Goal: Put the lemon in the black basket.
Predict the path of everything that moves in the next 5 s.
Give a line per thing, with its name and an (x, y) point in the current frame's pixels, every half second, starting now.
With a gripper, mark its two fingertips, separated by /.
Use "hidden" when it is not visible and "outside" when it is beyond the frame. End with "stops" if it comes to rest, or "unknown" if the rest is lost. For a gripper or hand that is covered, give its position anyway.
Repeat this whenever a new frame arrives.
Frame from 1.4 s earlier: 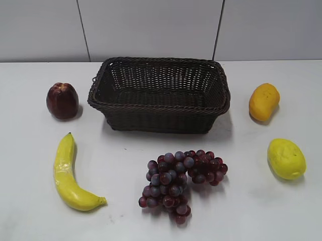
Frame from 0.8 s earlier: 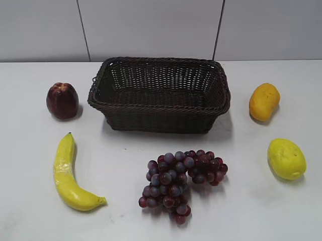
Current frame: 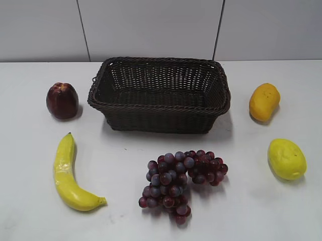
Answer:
yellow lemon: (287, 159) (287, 159) (288, 160) (289, 161) (296, 151) (238, 67) (185, 37) (157, 74) (155, 87) (154, 90) (154, 90)
robot's right gripper: outside (308, 147)/outside (285, 155)/(318, 152) (277, 172)/(308, 169) (284, 165)/(313, 162) (240, 36)/(267, 40) (159, 39)/(183, 38) (145, 84)/(165, 80) (144, 94)/(166, 87) (153, 82)/(175, 74) (211, 35)/(235, 30)

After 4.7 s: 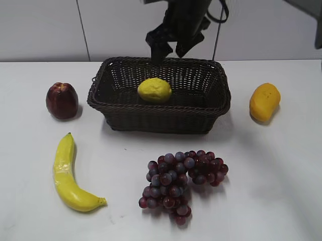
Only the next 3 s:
robot's right gripper: (157, 63)/(179, 56) (249, 29)/(275, 26) (321, 66)/outside outside outside outside outside

